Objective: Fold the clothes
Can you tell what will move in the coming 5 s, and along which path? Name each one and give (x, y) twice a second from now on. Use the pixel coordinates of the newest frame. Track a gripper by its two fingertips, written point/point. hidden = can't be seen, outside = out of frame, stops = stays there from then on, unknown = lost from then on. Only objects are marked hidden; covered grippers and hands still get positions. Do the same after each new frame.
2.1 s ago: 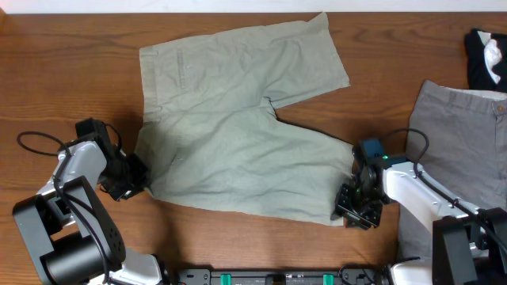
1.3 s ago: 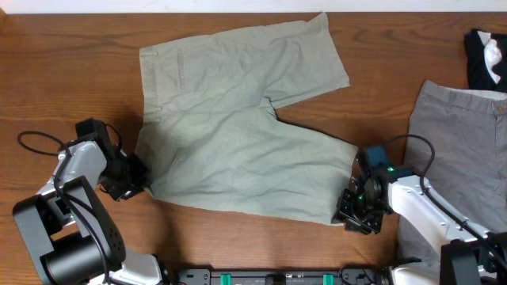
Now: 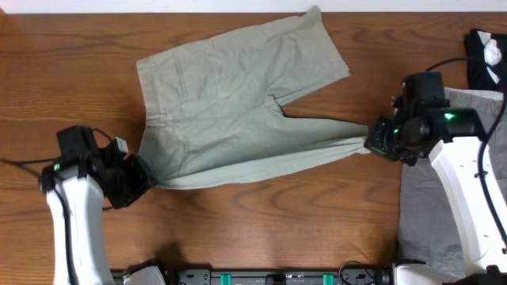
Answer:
olive green shorts: (235, 107) (247, 126) (250, 127) (250, 127) (250, 127) (253, 127) (255, 124) (244, 118) (238, 117) (236, 119) (241, 124)
robot's left gripper: (154, 180)/(155, 179) (176, 219)/(176, 219) (175, 212)/(176, 212) (171, 198)/(172, 198) (173, 200)/(174, 199) (181, 215)/(181, 214) (165, 195)/(166, 194) (150, 165)/(151, 164) (131, 139)/(131, 139) (119, 141)/(139, 126) (129, 149)/(152, 134)
robot's right gripper: (373, 144)/(373, 144) (398, 109)/(398, 109) (396, 101)/(396, 101) (394, 94)/(394, 94) (395, 92)/(395, 92) (381, 89)/(381, 89) (366, 85)/(366, 85) (334, 43)/(335, 43) (312, 34)/(312, 35) (304, 58)/(306, 59) (315, 102)/(318, 102)

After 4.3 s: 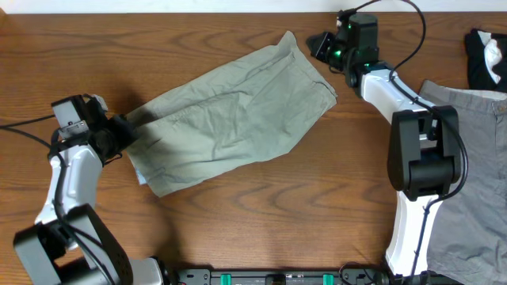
olive green shorts: (234, 116) (239, 122) (244, 128) (247, 132) (247, 132) (247, 132) (247, 132) (246, 130) (244, 126) stops
robot's left gripper: (120, 135)/(135, 124) (116, 143)/(138, 126) (139, 150)/(163, 136) (139, 151)/(164, 138) (139, 150)/(164, 138) (139, 150)/(164, 137) (139, 150)/(164, 137) (139, 149)/(164, 137) stops
robot's right gripper: (308, 42)/(309, 43) (306, 83)/(315, 86) (329, 130)/(329, 130) (308, 105)/(323, 104) (301, 96)/(317, 98) (301, 92)/(316, 95) (310, 95)/(311, 95) (323, 64)/(323, 64) (316, 66)/(332, 71) (341, 96)/(351, 99) (323, 116)/(331, 118)

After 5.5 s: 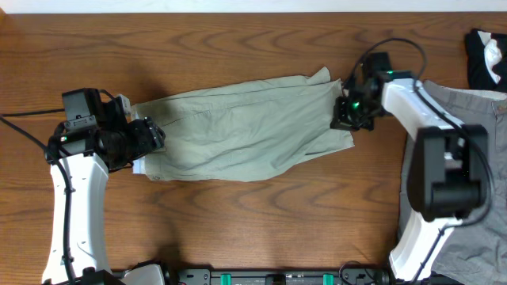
olive green shorts: (244, 128) (244, 124) (246, 125) (247, 125) (249, 125) (249, 125) (256, 120) (259, 118) (259, 118) (256, 118) (253, 119)
robot's left gripper: (137, 146)/(163, 133) (137, 145)/(163, 133) (137, 145)/(163, 133) (137, 145)/(163, 133) (137, 145)/(163, 133) (137, 145)/(163, 133) (136, 142)/(162, 129) (134, 132)/(165, 122) (151, 124)/(167, 118) (158, 115)/(159, 115) (137, 118)/(137, 118)
robot's right gripper: (334, 125)/(334, 125) (352, 127)/(357, 128) (353, 81)/(363, 83) (327, 76)/(342, 80) (325, 79)/(337, 82) (327, 81)/(327, 81) (337, 49)/(337, 49) (323, 69)/(334, 72) (320, 89)/(329, 92) (330, 101)/(335, 103) (341, 112)/(342, 112)

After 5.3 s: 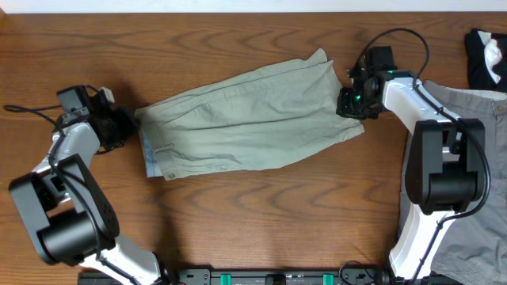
olive green shorts: (252, 120) (252, 120) (251, 119) (251, 119) (250, 120) (250, 120) (250, 120) (249, 123) (248, 127) (181, 125) (229, 117)
robot's left gripper: (131, 125)/(138, 120) (178, 123)/(179, 122) (197, 159)/(198, 158) (197, 158)/(198, 158) (182, 150)/(196, 148) (125, 164)/(151, 144) (144, 167)/(162, 149) (161, 152)/(167, 147) (152, 150)/(152, 149) (119, 96)/(120, 96) (205, 94)/(206, 94)
robot's right gripper: (337, 110)/(342, 110) (311, 96)/(313, 96) (299, 97)/(301, 97) (322, 88)/(324, 89) (298, 136)/(302, 135) (307, 135)/(312, 134) (309, 135)/(314, 135) (310, 135)/(314, 134) (314, 131)/(316, 131) (321, 109)/(324, 109) (321, 110)/(324, 110)

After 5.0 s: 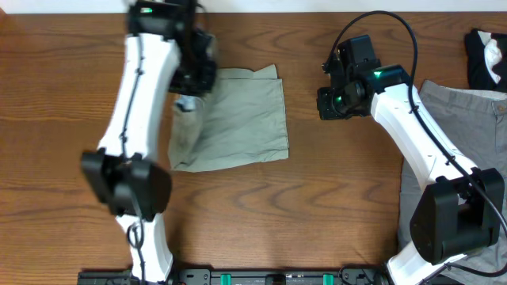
olive green shorts: (229, 117) (234, 118) (230, 118) (230, 118) (230, 119) (230, 119) (230, 119) (235, 118) (238, 118) (243, 116) (249, 110)
robot's left gripper: (205, 94)/(206, 94) (231, 108)/(248, 107) (220, 97)/(232, 95) (177, 103)/(178, 103) (188, 138)/(189, 138) (180, 130)/(187, 128) (177, 119)/(193, 114) (166, 124)/(191, 116) (170, 122)/(196, 111) (193, 128)/(212, 117) (218, 121)/(219, 120)
robot's right gripper: (321, 110)/(324, 110) (321, 111)/(324, 111) (318, 108)/(322, 108) (251, 107)/(254, 105) (254, 158)/(257, 158) (268, 138)/(272, 138) (243, 119)/(248, 117) (245, 157)/(250, 158) (247, 147)/(253, 146) (260, 126)/(267, 125) (270, 123)/(275, 123)

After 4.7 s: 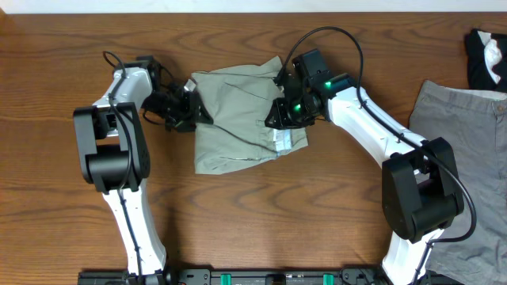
olive green shorts: (246, 116) (252, 106) (148, 65) (135, 81) (132, 88) (132, 88) (132, 88) (132, 89) (137, 90) (137, 90) (134, 88)
robot's left gripper: (208, 125)/(212, 123) (218, 101)/(218, 100) (121, 65)/(122, 64) (116, 115)/(116, 114) (105, 127)/(110, 113) (63, 91)/(64, 91) (106, 108)/(106, 108) (105, 118)/(106, 117) (125, 116)/(128, 114) (172, 97)/(173, 97) (175, 83)/(176, 83)
robot's right gripper: (267, 123)/(273, 123) (271, 120)/(276, 120) (279, 98)/(285, 98) (280, 100)/(286, 99) stops

